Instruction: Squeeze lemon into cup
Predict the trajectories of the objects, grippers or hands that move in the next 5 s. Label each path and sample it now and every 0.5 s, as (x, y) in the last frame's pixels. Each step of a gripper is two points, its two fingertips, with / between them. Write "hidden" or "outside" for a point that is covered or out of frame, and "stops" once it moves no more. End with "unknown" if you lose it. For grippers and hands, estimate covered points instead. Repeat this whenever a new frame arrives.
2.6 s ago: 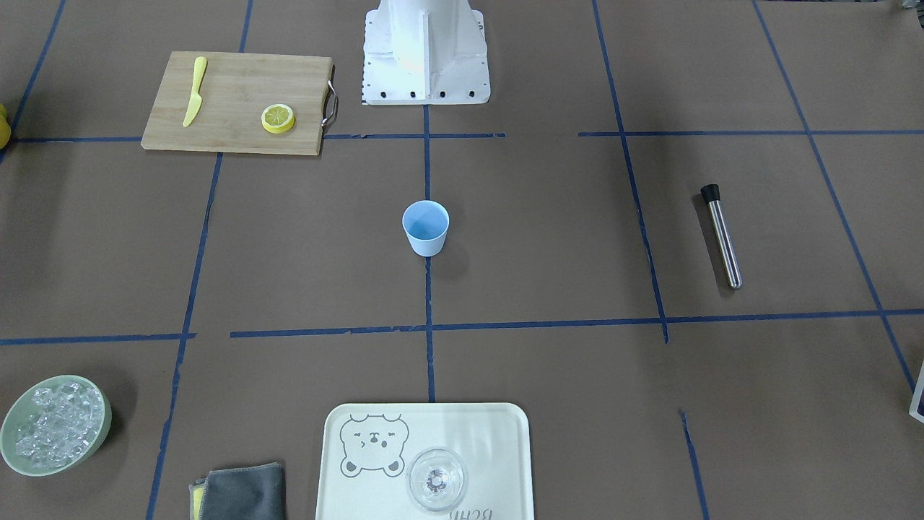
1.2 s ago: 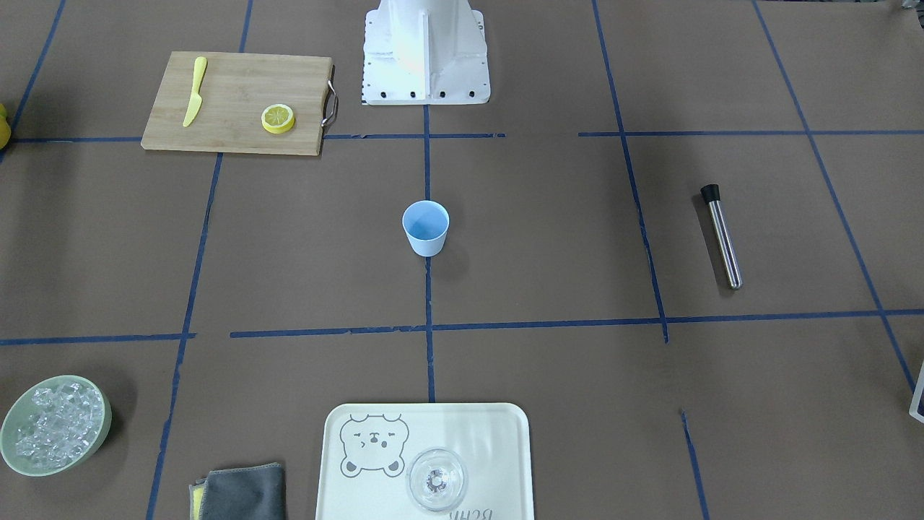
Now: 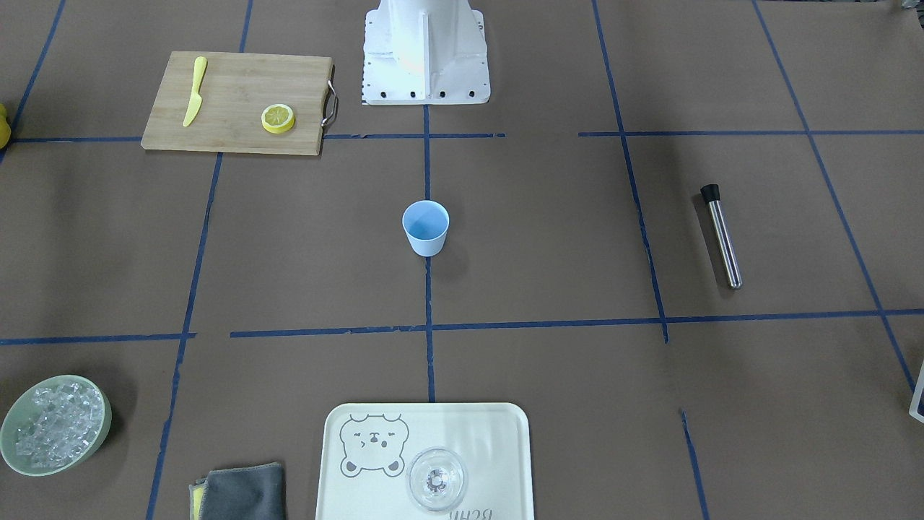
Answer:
robot's right gripper: (49, 196)/outside (191, 161)/(136, 172) (258, 138)/(208, 144) (283, 123)/(240, 127) (302, 122)/(259, 125) (299, 126)/(257, 128) (300, 123)/(259, 126) stops

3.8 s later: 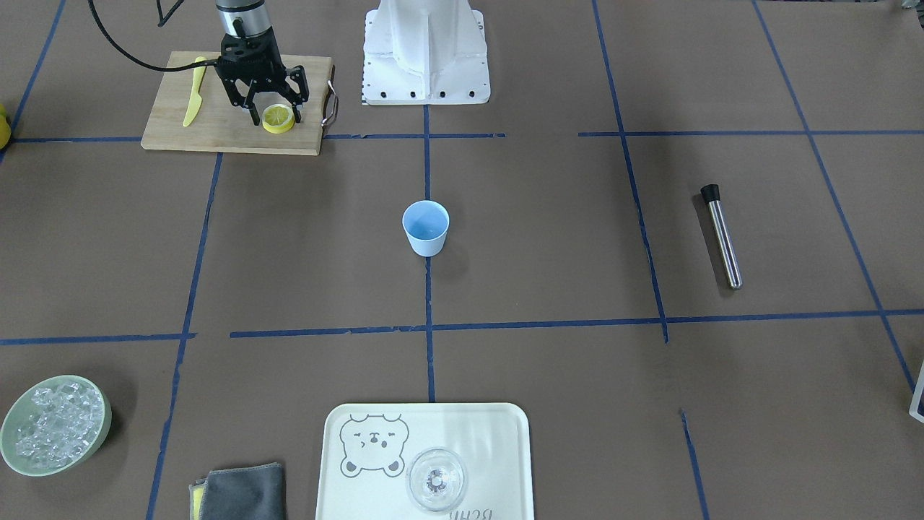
stack of yellow lemon slices: (277, 117) (277, 117) (277, 117) (281, 115) (289, 111) (296, 108) (332, 123) (367, 152) (398, 186) (422, 212) (423, 219)
robot's right gripper: (298, 121)/(259, 123) (294, 123)/(261, 124) (293, 123)/(263, 125) (295, 119)/(265, 122) (294, 110)/(263, 112) (309, 113)/(276, 112) (353, 129)/(324, 127) (394, 164)/(368, 162) (432, 207)/(409, 204) (434, 218)/(412, 216) (444, 215)/(404, 211)

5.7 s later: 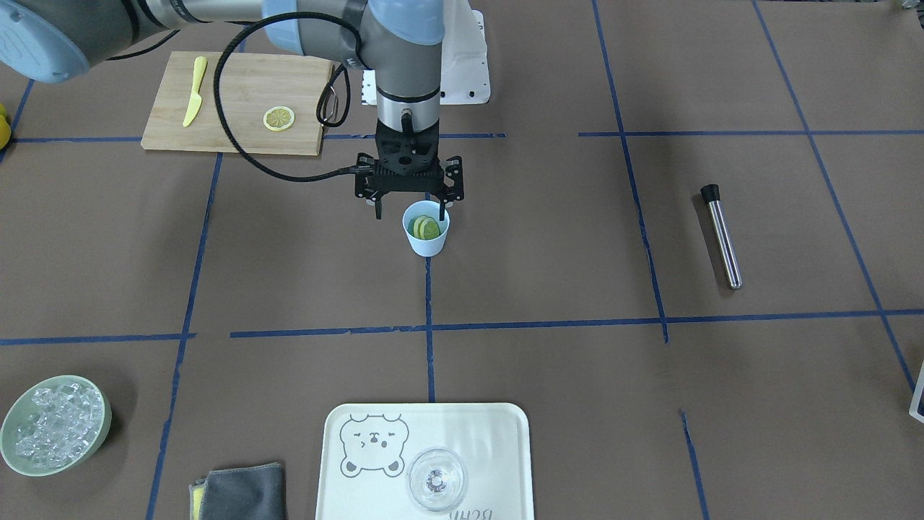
robot's left gripper: outside outside outside outside/(876, 188) (866, 236)/(817, 221) (804, 257)/(774, 255) (773, 275)/(744, 273) (749, 272)/(721, 270) (741, 269)/(712, 267) stops
robot's right gripper: (440, 219)/(383, 217) (330, 267)/(264, 279) (119, 303)/(43, 331) outside outside outside stops

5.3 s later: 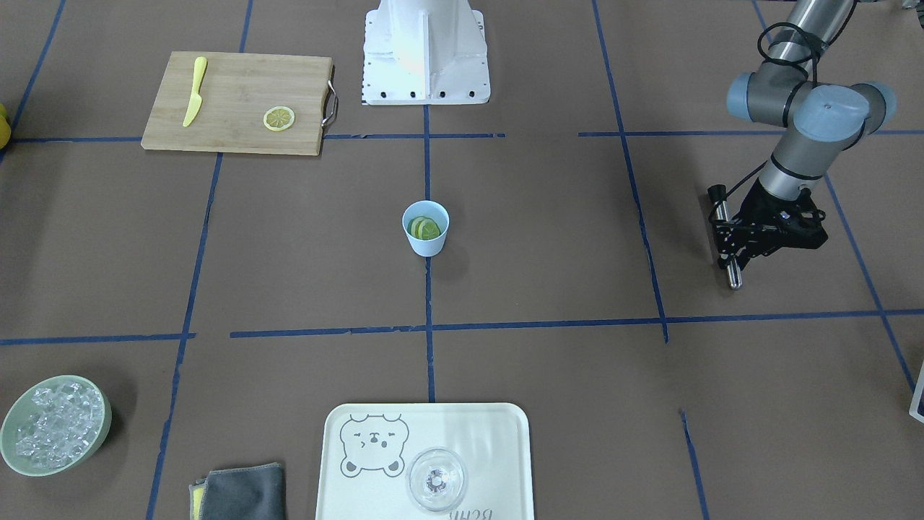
steel muddler with black tip: (726, 235) (717, 243) (631, 229) (537, 212) (452, 196) (415, 187) (410, 199) (413, 211) (415, 216) (418, 207) (455, 225)
robot's left gripper: (734, 269)/(720, 268) (726, 275)/(710, 273) (680, 290)/(663, 282) (571, 247)/(554, 233) (433, 203)/(420, 186) (406, 192)/(394, 176) (400, 203)/(388, 188) (405, 224)/(393, 211) (400, 215)/(388, 201) (398, 193)/(385, 178) (454, 247)/(437, 234)

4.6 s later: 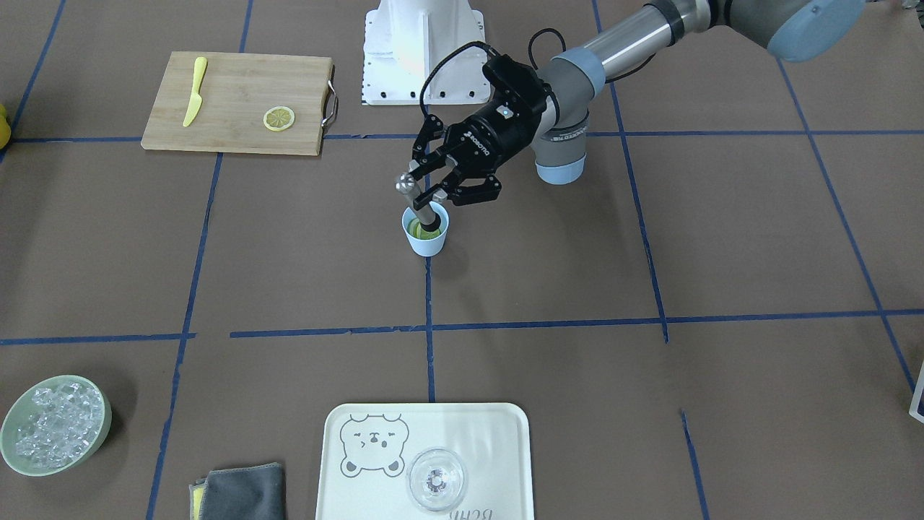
steel muddler with black tip: (419, 204) (471, 235) (523, 266) (583, 266) (646, 259) (708, 251) (712, 251) (701, 250) (693, 248) stops
robot's left gripper: (412, 205)/(398, 190) (465, 265)/(447, 254) (553, 307)/(536, 298) (659, 302)/(640, 296) (713, 288)/(695, 287) (735, 283)/(719, 284) (732, 285)/(716, 287) (712, 283)/(697, 284) (705, 280)/(689, 281) (714, 277)/(678, 279) (717, 266)/(665, 265)

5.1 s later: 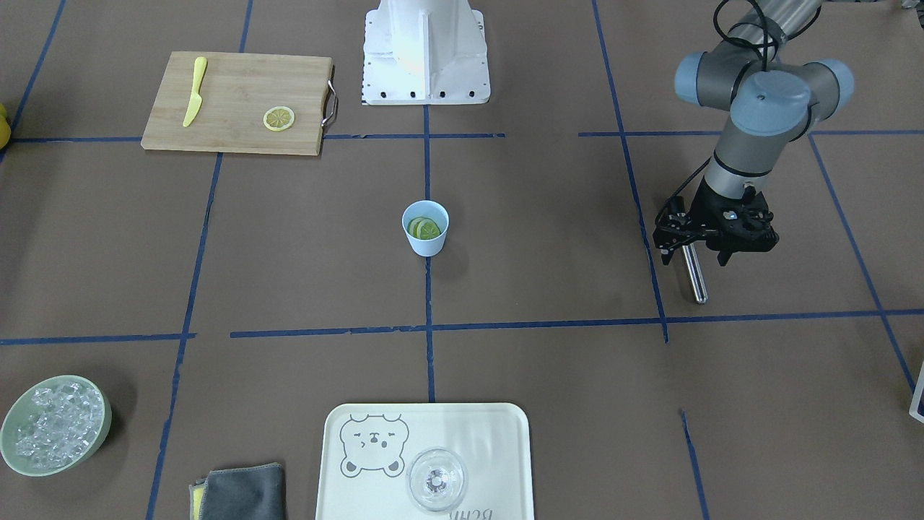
robot's left gripper: (719, 265)/(667, 264) (848, 272)/(785, 264) outside outside outside outside stops

